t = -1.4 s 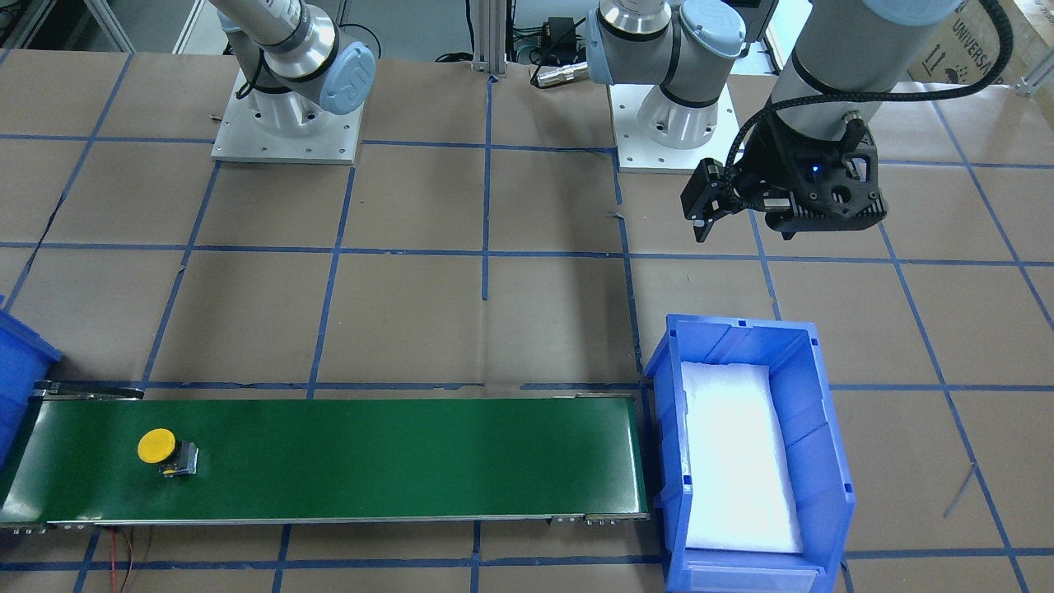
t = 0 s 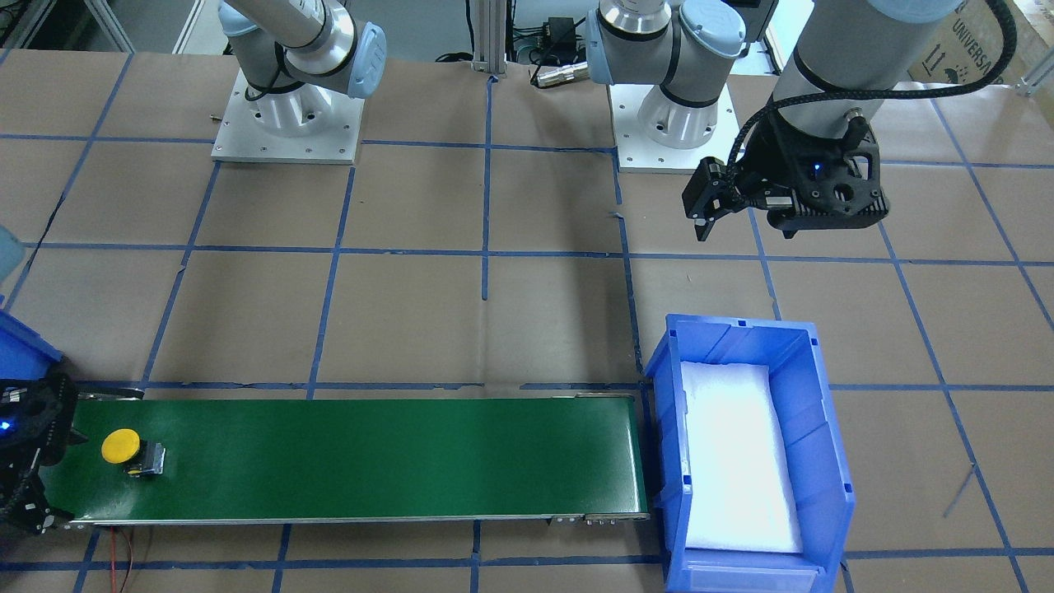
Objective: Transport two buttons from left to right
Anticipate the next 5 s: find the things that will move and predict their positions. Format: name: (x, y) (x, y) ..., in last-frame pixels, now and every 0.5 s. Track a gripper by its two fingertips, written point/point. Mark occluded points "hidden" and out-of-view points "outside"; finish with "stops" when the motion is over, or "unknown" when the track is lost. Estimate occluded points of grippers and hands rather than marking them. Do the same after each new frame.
yellow push button: (132, 453) (121, 453) (110, 453) (93, 457) (73, 463) hidden hidden hidden hidden hidden hidden
robot's right gripper: (82, 444)/(66, 517) (107, 434)/(94, 506) (113, 432)/(101, 503) (110, 438)/(101, 498) (85, 452)/(78, 485) outside outside outside outside outside outside

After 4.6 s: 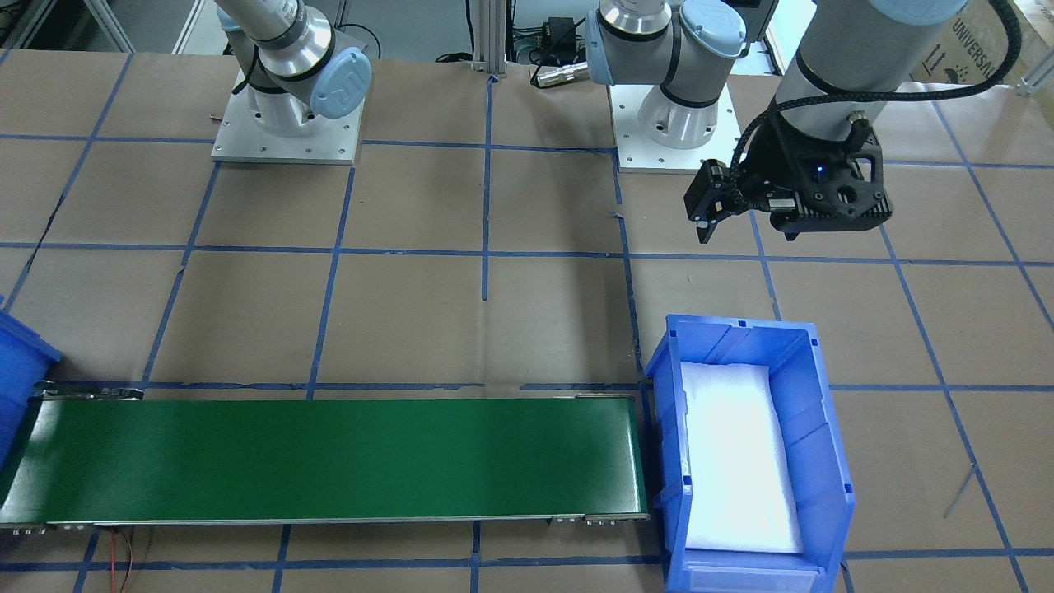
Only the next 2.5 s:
robot's right gripper: outside (16, 245)/outside (177, 238)/(85, 286) (257, 248)/(161, 269) (263, 263)/(169, 273) (265, 266)/(173, 274)

